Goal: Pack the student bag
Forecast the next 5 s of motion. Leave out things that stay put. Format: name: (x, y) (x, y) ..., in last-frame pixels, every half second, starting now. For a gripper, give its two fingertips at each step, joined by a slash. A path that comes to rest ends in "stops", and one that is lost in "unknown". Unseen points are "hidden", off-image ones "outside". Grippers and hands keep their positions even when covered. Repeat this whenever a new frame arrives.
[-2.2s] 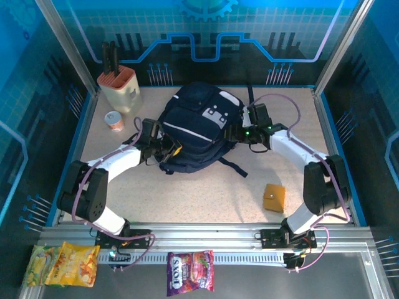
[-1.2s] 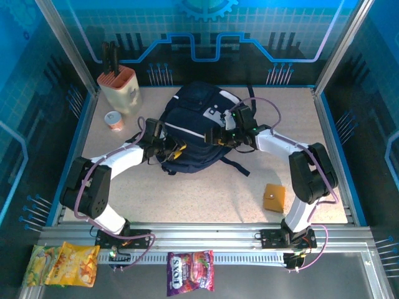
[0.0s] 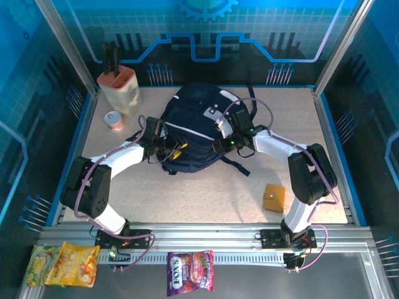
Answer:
navy blue backpack: (202, 128) (204, 127) (204, 127) (202, 127) (202, 127) (202, 127) (202, 127) (202, 127) (208, 128) (213, 130) (217, 133)
robot's left gripper: (181, 152)/(186, 145) (182, 152)/(188, 145) (178, 152)/(185, 145) (194, 150)/(205, 148) (202, 156)/(210, 156) (205, 155)/(206, 155) (207, 154)/(207, 154) (203, 154)/(203, 154) (191, 149)/(192, 150) (219, 154)/(220, 154) (223, 155)/(223, 156)
robot's right gripper: (215, 147)/(216, 146) (207, 156)/(208, 155) (208, 155)/(218, 151) (229, 139)/(240, 143) (228, 135)/(239, 141) (228, 139)/(236, 146) (218, 136)/(222, 143) (217, 140)/(218, 140) (229, 136)/(231, 138) (243, 138)/(248, 146) (240, 144)/(242, 148)

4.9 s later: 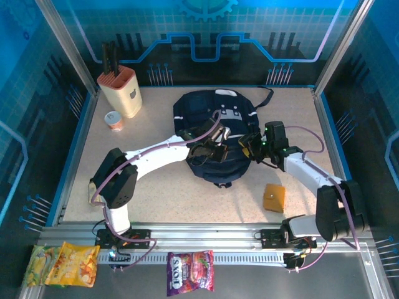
mustard yellow wallet: (274, 197) (274, 197) (274, 197) (274, 197) (273, 194) (268, 185) (264, 177) (261, 174) (259, 173) (265, 163) (265, 158)
robot's left gripper: (223, 155)/(223, 155) (209, 155)/(210, 156) (193, 149)/(193, 150) (186, 136)/(194, 136) (166, 122)/(187, 120) (166, 122)/(187, 120) (166, 123)/(187, 121) (169, 123)/(190, 121) (178, 121)/(198, 122) (217, 133)/(228, 144) (220, 139)/(226, 147)
robot's right gripper: (240, 142)/(243, 149) (244, 143)/(244, 144) (245, 139)/(246, 140) (249, 138)/(259, 146) (264, 179)/(277, 187) (256, 173)/(267, 181) (264, 158)/(276, 164) (264, 172)/(272, 176) (266, 171)/(267, 172) (273, 160)/(273, 160) (272, 157)/(272, 157)

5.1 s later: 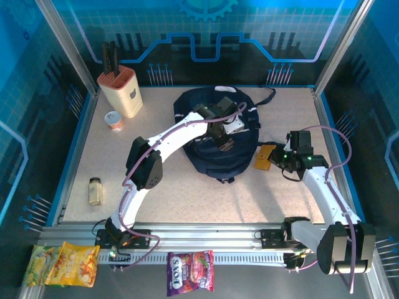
mustard yellow wallet: (265, 158) (259, 149) (244, 137) (234, 130) hidden hidden hidden hidden hidden hidden hidden
robot's left gripper: (221, 139)/(226, 146) (224, 135)/(224, 135) (231, 124)/(231, 124) (234, 120)/(234, 120) (229, 119)/(238, 123) (191, 129)/(202, 127) (196, 132)/(203, 129) (204, 132)/(204, 132) (207, 132)/(207, 131) stops
robot's right gripper: (272, 156)/(272, 156) (266, 148)/(267, 148) (250, 141)/(251, 141) (235, 124)/(238, 130) (251, 131)/(256, 139) (259, 139)/(267, 149) (249, 141)/(258, 150) (241, 139)/(248, 143) (244, 131)/(254, 136) (220, 146)/(229, 148) (209, 150)/(216, 152)

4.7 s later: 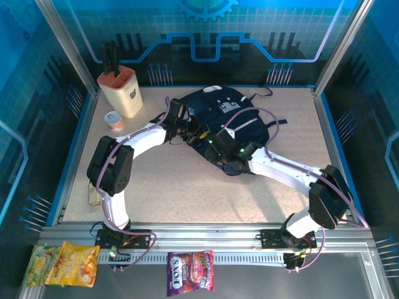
navy blue backpack: (224, 129) (224, 129) (224, 129) (224, 129) (218, 128) (211, 127) (206, 126) (208, 125) (207, 125) (205, 125) (203, 123)
robot's left gripper: (209, 132)/(209, 132) (210, 132)/(210, 132) (210, 131)/(210, 131) (209, 132)/(209, 132) (199, 132)/(202, 128) (179, 139)/(185, 131) (182, 140)/(185, 134) (186, 139)/(186, 139) (187, 138)/(187, 138) (184, 138)/(184, 138) (181, 137)/(181, 137)
robot's right gripper: (211, 153)/(219, 154) (209, 147)/(216, 149) (213, 148)/(215, 149) (229, 156)/(229, 156) (237, 148)/(237, 148) (205, 148)/(205, 148) (201, 149)/(201, 149) (208, 149)/(209, 149) (235, 145)/(236, 145) (242, 140)/(242, 140) (242, 129)/(242, 129)

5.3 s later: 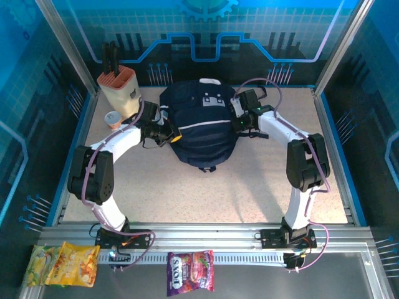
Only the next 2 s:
robot's left gripper: (180, 136)/(180, 136) (144, 133)/(162, 123) (114, 148)/(135, 139) (127, 141)/(148, 139) (129, 140)/(150, 139)
robot's right gripper: (237, 125)/(238, 125) (262, 120)/(285, 121) (285, 149)/(306, 158) (267, 141)/(288, 142) (262, 138)/(284, 137)

